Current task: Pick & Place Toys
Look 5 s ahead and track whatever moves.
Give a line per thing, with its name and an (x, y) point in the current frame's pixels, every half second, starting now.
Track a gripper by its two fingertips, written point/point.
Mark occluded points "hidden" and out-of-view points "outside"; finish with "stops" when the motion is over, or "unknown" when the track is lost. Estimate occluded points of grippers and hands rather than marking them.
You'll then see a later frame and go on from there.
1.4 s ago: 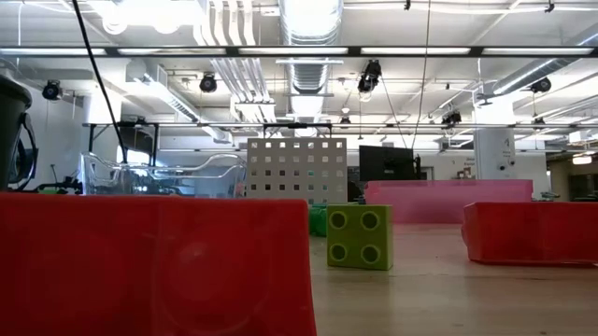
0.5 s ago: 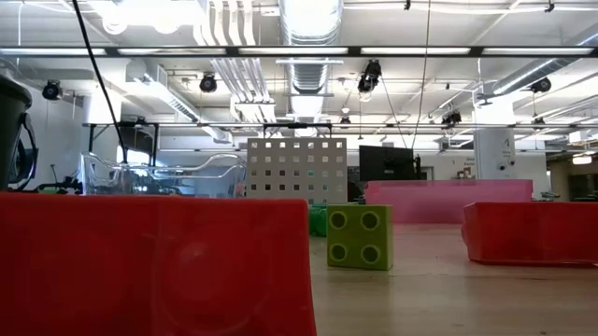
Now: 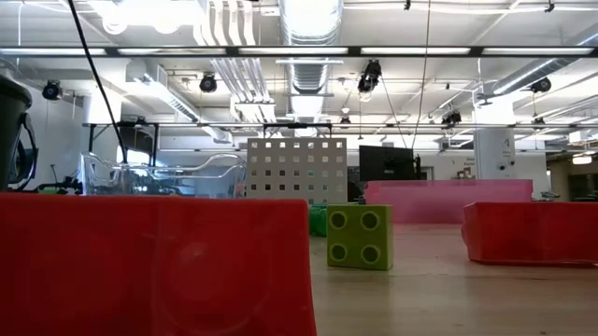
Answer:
orange block: hidden hidden hidden (193, 148) (194, 165) (191, 188) (192, 188) (192, 187) (191, 187) (190, 187) (194, 191)
robot's left gripper: outside (263, 21)/(266, 10) (217, 112)/(225, 111) (189, 146)/(198, 146) (195, 163)/(204, 164) (191, 188)/(200, 191) (192, 188)/(201, 191) (191, 188)/(203, 192) (189, 188)/(206, 193) (188, 188)/(205, 193) (191, 182)/(208, 187)
robot's right gripper: outside outside/(393, 30) (432, 64)/(437, 101) (434, 88)/(437, 122) (432, 80)/(433, 116) (433, 80)/(433, 116) (433, 80)/(433, 115) (433, 79)/(433, 115) (433, 80)/(433, 115) (433, 80)/(433, 115) (438, 80)/(436, 116)

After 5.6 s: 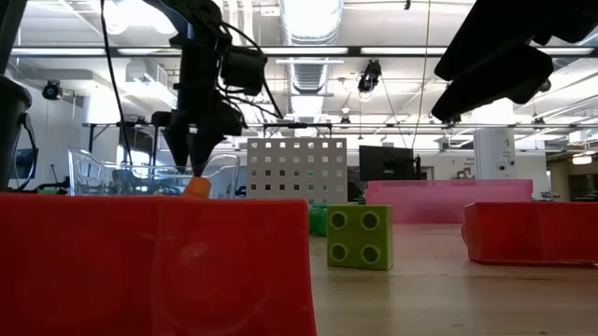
red building block: (536, 233) (536, 233) (536, 233) (536, 233) (536, 233) (536, 233) (536, 233) (536, 233) (536, 237) (484, 132) hidden
robot's left gripper: (182, 171)/(196, 176) (183, 155)/(190, 158) (188, 102)/(198, 95) (202, 30)/(200, 13) outside outside outside outside outside outside outside
robot's right gripper: (438, 80)/(435, 116) (490, 86)/(465, 126) (504, 92)/(473, 130) (526, 100)/(487, 137) (567, 149)/(514, 167) (563, 198)/(511, 201) (544, 206)/(490, 203) (538, 277)/(492, 256) (533, 271)/(500, 256) (476, 158)/(455, 152) outside

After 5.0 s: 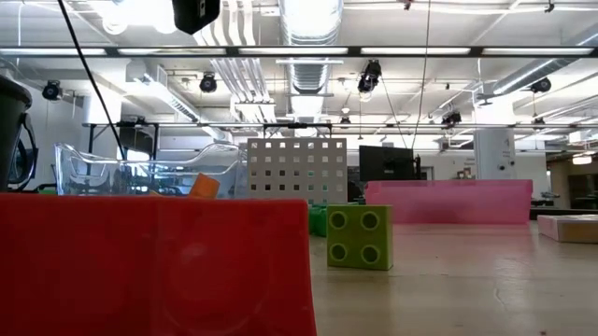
red building block: hidden hidden hidden hidden hidden (293, 8) (227, 68) (196, 127) (179, 158) (173, 174) (175, 183)
robot's left gripper: outside outside outside outside outside (306, 16)/outside (234, 79)/(245, 68) (195, 132)/(206, 128) (178, 164)/(189, 165) (169, 180)/(179, 183) (167, 187)/(177, 189)
robot's right gripper: outside outside outside outside outside outside outside/(394, 6) (550, 34)/(533, 56) outside outside outside

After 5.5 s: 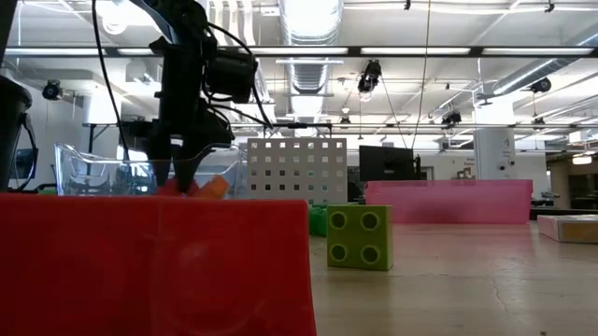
red die with black dots: hidden hidden hidden hidden hidden hidden hidden hidden hidden (587, 15) (463, 17)
robot's left gripper: (163, 186)/(182, 191) (158, 178)/(182, 184) (171, 153)/(191, 151) (193, 123)/(207, 105) (202, 116)/(215, 94) (203, 116)/(216, 94) (206, 114)/(219, 90) (209, 113)/(223, 88) (209, 114)/(222, 88) (210, 113)/(224, 88) (214, 108)/(223, 81)

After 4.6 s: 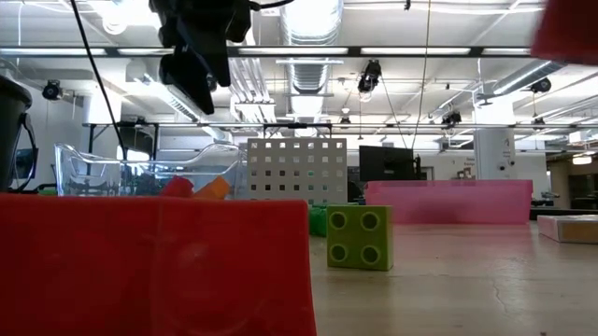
red die with black dots: (587, 15) (432, 20) (361, 52) (339, 84) (324, 115) (312, 145) (314, 164) (314, 166) (314, 168) hidden hidden
robot's left gripper: (211, 113)/(225, 87) (213, 107)/(220, 82) (215, 104)/(220, 85) (215, 92)/(218, 64) stops
robot's right gripper: outside outside (365, 30)/(368, 35) (323, 78)/(326, 81) (309, 117)/(311, 118) (306, 134)/(306, 132) (306, 150)/(306, 148) (306, 148)/(306, 146) (306, 148)/(307, 147) (306, 145)/(309, 142) (306, 125)/(310, 123)

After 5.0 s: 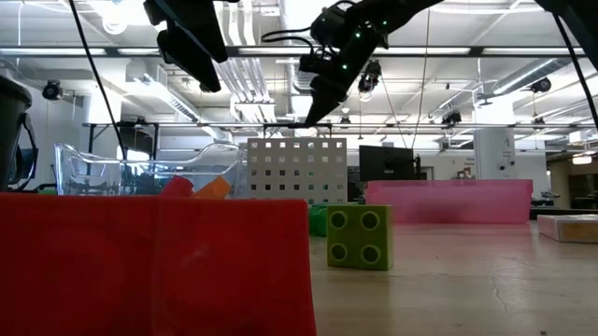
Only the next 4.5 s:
robot's left gripper: (218, 90)/(222, 62) (225, 90)/(231, 60) (228, 99)/(239, 72) (233, 103)/(247, 77) (233, 103)/(242, 78) (229, 105)/(238, 82) stops
robot's right gripper: (306, 125)/(310, 123) (327, 108)/(334, 120) (408, 68)/(416, 87) (466, 130)/(503, 142) (485, 164)/(536, 172) (512, 178)/(577, 181) (466, 142)/(520, 156) (440, 126)/(493, 143) (463, 151)/(524, 160) (508, 173)/outside

